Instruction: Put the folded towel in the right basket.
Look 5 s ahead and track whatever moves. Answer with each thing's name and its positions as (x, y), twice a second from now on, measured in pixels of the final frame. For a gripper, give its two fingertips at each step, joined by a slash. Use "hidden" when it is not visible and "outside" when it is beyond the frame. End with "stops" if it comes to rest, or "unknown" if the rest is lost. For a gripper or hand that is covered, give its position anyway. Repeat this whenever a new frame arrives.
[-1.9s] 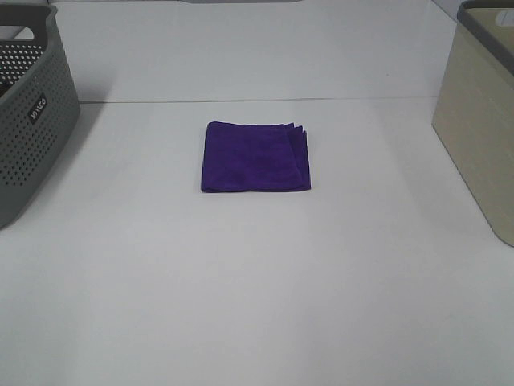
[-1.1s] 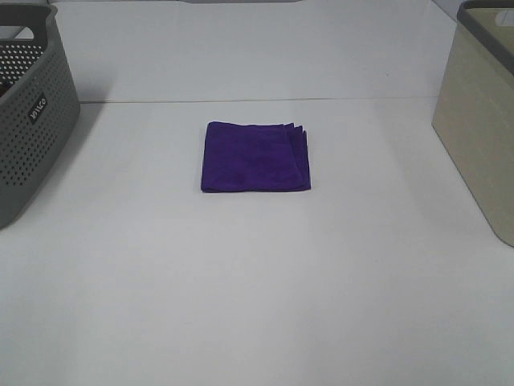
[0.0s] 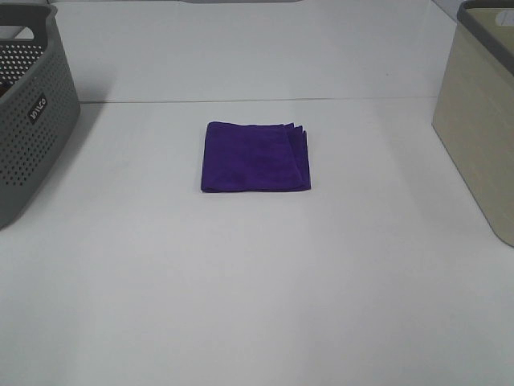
black robot gripper: outside outside outside outside outside outside (343, 105)/(413, 124) (276, 130)/(333, 144) (274, 146)/(325, 156) (278, 151)/(328, 158) (276, 151)/(324, 160)

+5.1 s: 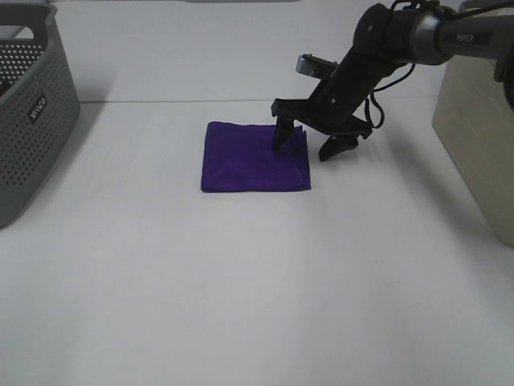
folded purple towel: (255, 158) (221, 158) (203, 158) (237, 111) (292, 16) hidden hidden hidden hidden hidden hidden
black robot gripper: (275, 151)/(322, 160) (240, 160)/(256, 162) (233, 166)/(238, 165) (242, 90)/(248, 90) outside outside outside outside outside outside outside

